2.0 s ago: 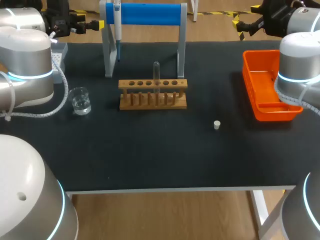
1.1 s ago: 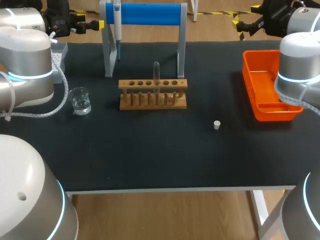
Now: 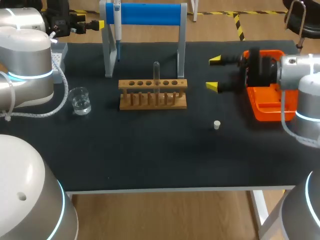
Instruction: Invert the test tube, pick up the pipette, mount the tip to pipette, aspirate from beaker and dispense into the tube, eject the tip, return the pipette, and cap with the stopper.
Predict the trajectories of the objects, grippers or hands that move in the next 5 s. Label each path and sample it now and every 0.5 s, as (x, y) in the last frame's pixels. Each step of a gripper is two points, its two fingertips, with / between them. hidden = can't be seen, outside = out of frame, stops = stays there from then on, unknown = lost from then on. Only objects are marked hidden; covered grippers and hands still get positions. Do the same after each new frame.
robot's left gripper: (86, 17)/(103, 22) (86, 17)/(103, 22) (89, 17)/(105, 23) (106, 48)/(118, 63) (104, 63)/(114, 80) (107, 66)/(116, 83) stops
robot's right gripper: (205, 83)/(207, 63) (194, 87)/(198, 68) (194, 87)/(198, 68) (194, 87)/(198, 68) (194, 87)/(198, 68) (194, 87)/(198, 68) (194, 87)/(198, 68) (181, 81)/(182, 62) (167, 81)/(165, 64) (158, 81)/(155, 65) (152, 77)/(150, 67)

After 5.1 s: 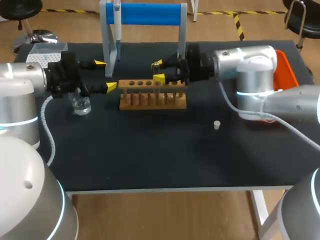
clear glass test tube: (157, 82) (157, 82) (157, 80) (157, 77) (158, 74) (158, 71) (158, 67) (161, 64) (168, 65) (170, 71) (172, 78)
robot's right gripper: (151, 77)/(150, 68) (150, 77)/(149, 70) (149, 74)/(148, 71) (150, 71)/(150, 67) (150, 67)/(149, 63) (150, 64)/(150, 60) (150, 58)/(150, 55) (153, 52)/(153, 49) (160, 50)/(160, 47) (160, 51)/(160, 48) (164, 56)/(164, 56)

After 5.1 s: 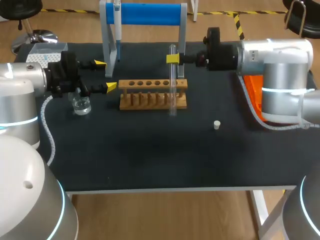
clear glass test tube: (173, 80) (173, 87) (171, 84) (170, 82) stops
robot's left gripper: (107, 66)/(116, 83) (107, 66)/(116, 83) (106, 66)/(116, 83) (107, 66)/(116, 83) (107, 66)/(116, 83) (107, 66)/(116, 83) (112, 62)/(119, 86) (112, 60)/(119, 86) (115, 63)/(123, 89) (130, 66)/(134, 90) (154, 74)/(154, 92)
robot's right gripper: (165, 59)/(165, 60) (163, 67)/(163, 71) (160, 63)/(160, 68) stops

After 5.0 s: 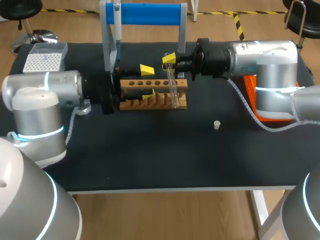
robot's left gripper: (154, 74)/(154, 92) (169, 75)/(168, 95) (175, 82)/(173, 103) (181, 79)/(178, 100) (182, 79)/(179, 99) (181, 85)/(180, 94) stops
robot's right gripper: (161, 61)/(160, 66) (161, 61)/(160, 66) (161, 61)/(160, 66) (161, 61)/(160, 66) (161, 61)/(160, 66) (161, 61)/(160, 66) (161, 60)/(160, 67) (161, 53)/(160, 73) (182, 52)/(180, 63) (192, 73)/(193, 70) (188, 93)/(191, 78)

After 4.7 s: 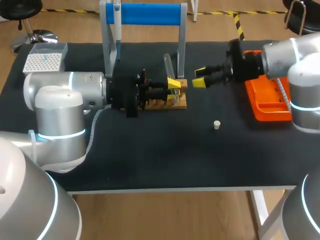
clear glass test tube: (172, 79) (172, 79) (172, 79) (172, 79) (172, 79) (172, 79) (169, 78) (164, 71) (162, 63) (161, 60) (160, 60)
robot's left gripper: (181, 87)/(180, 92) (181, 87)/(180, 92) (181, 87)/(180, 92) (181, 87)/(180, 92) (181, 87)/(180, 92) (181, 87)/(180, 92) (180, 86)/(179, 91) (170, 67)/(171, 73) (169, 54)/(169, 60) (169, 53)/(169, 59) (167, 50)/(168, 55)
robot's right gripper: (191, 83)/(193, 75) (185, 99)/(189, 80) (176, 100)/(182, 84) (173, 101)/(179, 85) stops

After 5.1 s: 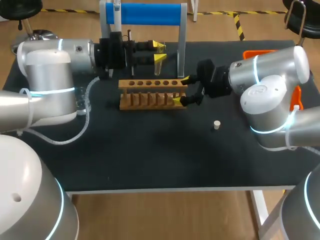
clear glass test tube: (159, 60) (159, 59) (161, 61) (159, 61) (157, 61) (157, 62) (157, 63) (158, 65) (158, 67) (157, 70) (157, 73)
robot's left gripper: (166, 48)/(166, 53) (165, 43)/(166, 48) (167, 45)/(167, 49) (164, 43)/(165, 47) (162, 46)/(163, 50) (162, 47)/(163, 51) (162, 50)/(163, 53) (162, 51)/(163, 55) (162, 54)/(163, 58) (163, 57)/(164, 61) (162, 60)/(163, 64)

